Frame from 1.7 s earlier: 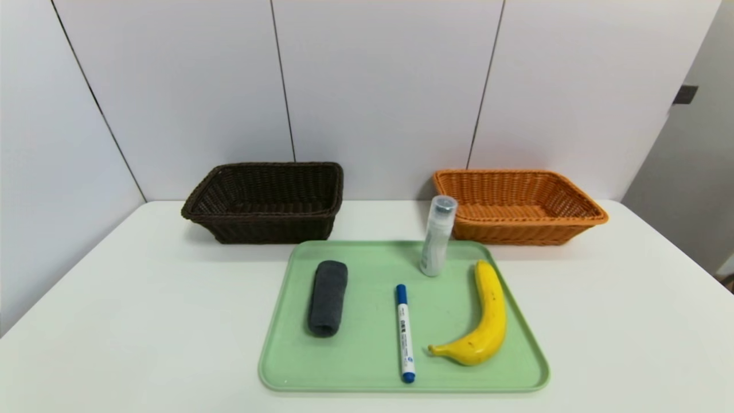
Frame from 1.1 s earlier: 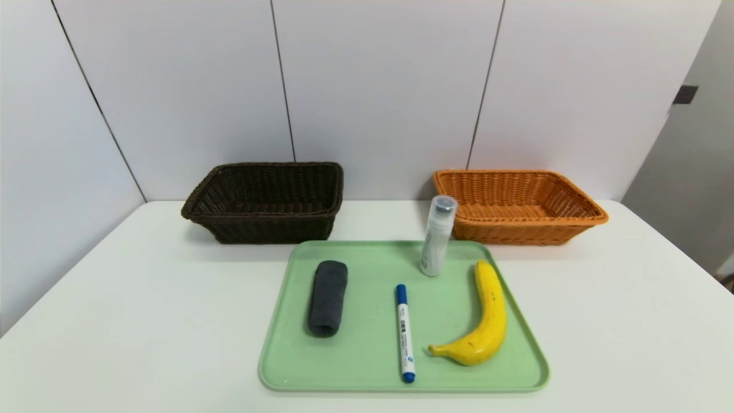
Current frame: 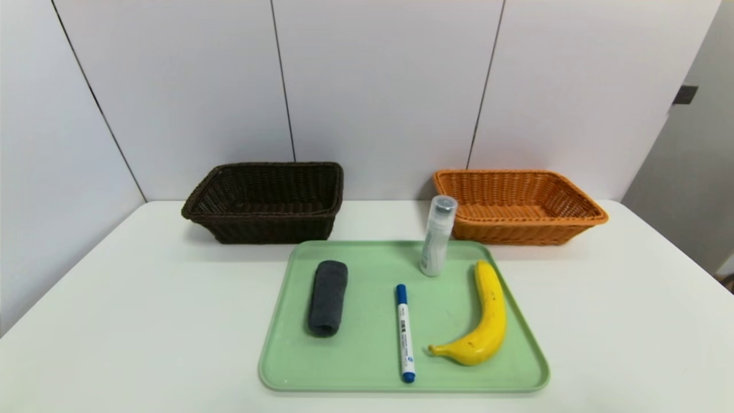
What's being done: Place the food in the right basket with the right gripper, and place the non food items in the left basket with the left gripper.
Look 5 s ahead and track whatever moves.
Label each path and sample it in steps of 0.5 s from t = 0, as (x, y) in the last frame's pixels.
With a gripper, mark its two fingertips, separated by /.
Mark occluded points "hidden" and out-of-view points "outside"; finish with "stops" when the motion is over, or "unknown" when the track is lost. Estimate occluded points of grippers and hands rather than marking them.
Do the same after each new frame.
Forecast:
robot's left gripper: outside outside/(37, 225) (114, 218)/(180, 214) (163, 247)/(227, 247) (180, 251)/(244, 253) (184, 261)/(247, 265) (183, 266)/(247, 269) (180, 269)/(244, 273) (175, 271)/(239, 276) (173, 275)/(237, 281) (175, 280)/(238, 286)
robot's right gripper: outside (719, 99)/outside (527, 208)/(600, 247) (471, 267)/(548, 302) (471, 301)/(551, 325) (459, 314)/(535, 334) (451, 317)/(522, 337) (454, 322)/(524, 342) (456, 323)/(526, 345) (456, 323)/(526, 345) (463, 328)/(516, 345)

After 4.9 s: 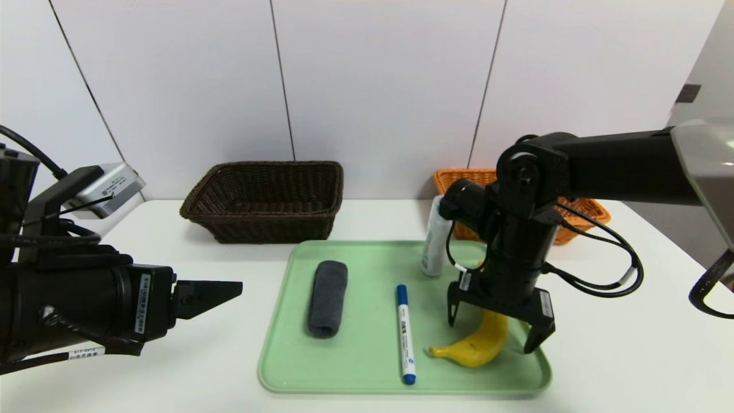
yellow banana: (487, 322) (487, 321) (486, 320) (513, 285) (564, 187) (557, 119) (537, 142) (531, 162) (531, 173) (525, 183) (514, 193)
robot's left gripper: (175, 279)/(238, 285) (175, 283)/(238, 289) (174, 288)/(237, 296) (171, 288)/(235, 295) (170, 292)/(233, 301) (169, 295)/(232, 305) (167, 298)/(230, 309) (169, 305)/(231, 317) stops
robot's right gripper: (457, 325)/(523, 346) (478, 334)/(500, 341) (482, 326)/(501, 333) (503, 315)/(525, 324) (549, 213)/(571, 219) (547, 130)/(564, 137) (524, 153)/(537, 161) (521, 177)/(531, 188) (527, 177)/(534, 189) (523, 182)/(530, 194) (518, 183)/(531, 204)

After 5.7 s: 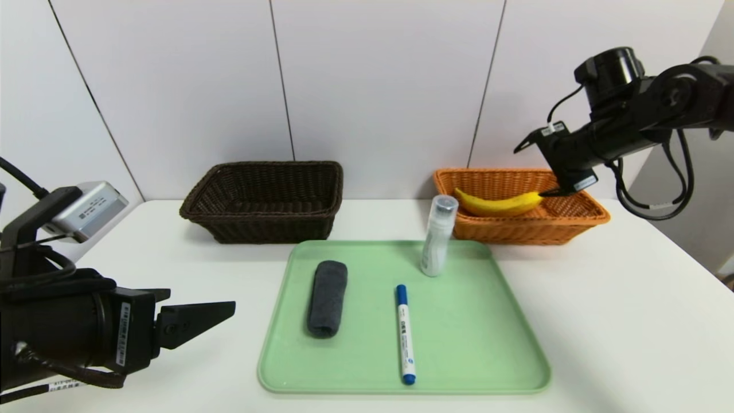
rolled dark grey towel: (328, 298) (328, 298) (328, 298) (328, 298) (328, 298) (328, 298) (328, 298) (328, 298) (330, 299) (331, 294) (312, 257)
robot's left gripper: (169, 295)/(231, 305) (168, 265)/(230, 260) (195, 255)/(255, 254) (242, 267)/(304, 276) (267, 260)/(333, 267) (293, 275)/(357, 282) (300, 290)/(359, 300) (303, 293)/(360, 302) (312, 291)/(355, 296) (330, 297)/(340, 298) (335, 270)/(346, 270)
robot's right gripper: (518, 154)/(541, 192) (520, 129)/(559, 178) (566, 118)/(627, 170) (605, 179)/(688, 220) (666, 243)/outside (667, 241)/outside (659, 243)/outside (654, 245)/outside (656, 246)/outside (658, 245)/outside (661, 245)/outside

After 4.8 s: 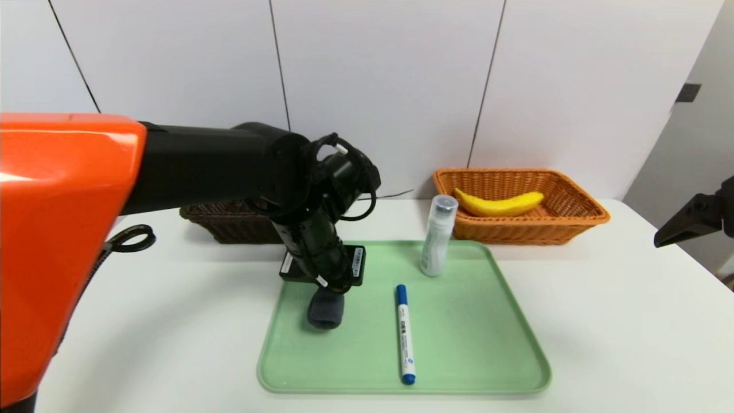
rolled dark grey towel: (330, 289) (285, 209) (253, 164) (233, 150) (237, 166) (242, 175) (243, 181) (244, 187) (246, 192) stops
robot's left gripper: (331, 287)/(341, 288) (317, 226)/(328, 225) (232, 137)/(242, 134) (233, 148)/(241, 147) (241, 168)/(248, 167) (240, 171)/(247, 170) (242, 180)/(249, 179) (245, 186)/(252, 185) (248, 191)/(254, 190) (243, 193)/(262, 191) (237, 165)/(272, 161)
robot's right gripper: (660, 245)/outside (660, 245)/outside (659, 245)/outside (658, 250)/outside (652, 271)/outside (651, 267)/outside (657, 267)/outside stops

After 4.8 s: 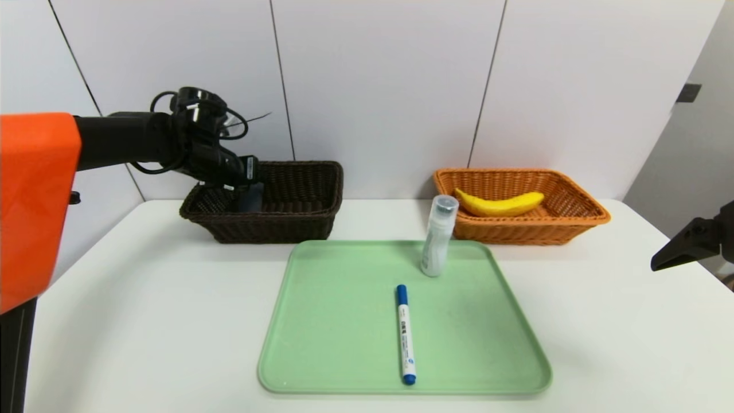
robot's left gripper: (239, 184)/(268, 181) (250, 132)/(293, 127) (301, 162)/(337, 164) (350, 226)/(383, 255) (370, 252)/(406, 292) (388, 239)/(423, 277) (398, 241)/(434, 274) (403, 234)/(439, 261) (411, 232)/(448, 255) (425, 228)/(464, 249) (429, 228)/(467, 249)
robot's right gripper: (657, 268)/outside (658, 267)/outside (667, 264)/outside (683, 268)/outside (668, 240)/outside (640, 205)/(715, 194) (642, 220)/(716, 208) (641, 232)/(715, 219) (640, 240)/(713, 226) stops

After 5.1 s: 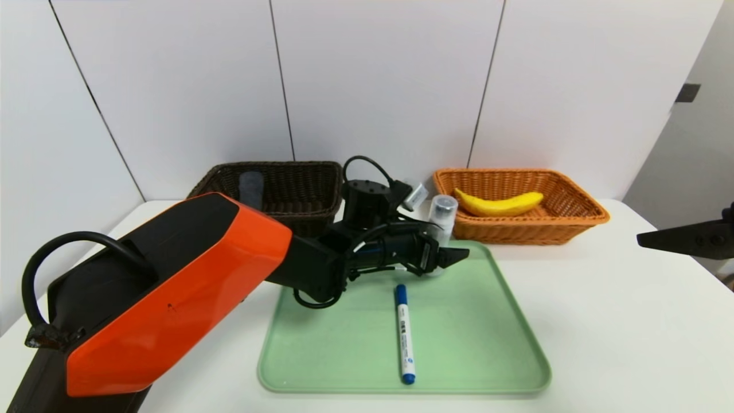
white bottle with clear cap: (437, 236) (437, 236) (437, 236) (434, 233) (432, 223) (430, 212) (404, 151) (310, 111) (275, 141) (273, 168) (274, 178)
robot's left gripper: (429, 228)/(467, 249) (430, 226)/(468, 247) (431, 224)/(468, 248) (440, 232)/(458, 244) (442, 230)/(455, 238) (440, 220)/(453, 228) (428, 165)/(445, 170) (317, 104)/(331, 103) (278, 145)/(291, 144) (280, 171)/(292, 170) (282, 178)/(294, 178)
robot's right gripper: (645, 242)/(719, 228) (644, 245)/(718, 231) (644, 249)/(718, 234) (647, 253)/(721, 238) (651, 258)/(725, 243) (658, 258)/(733, 243) (665, 260)/outside (666, 259)/outside (659, 259)/outside stops

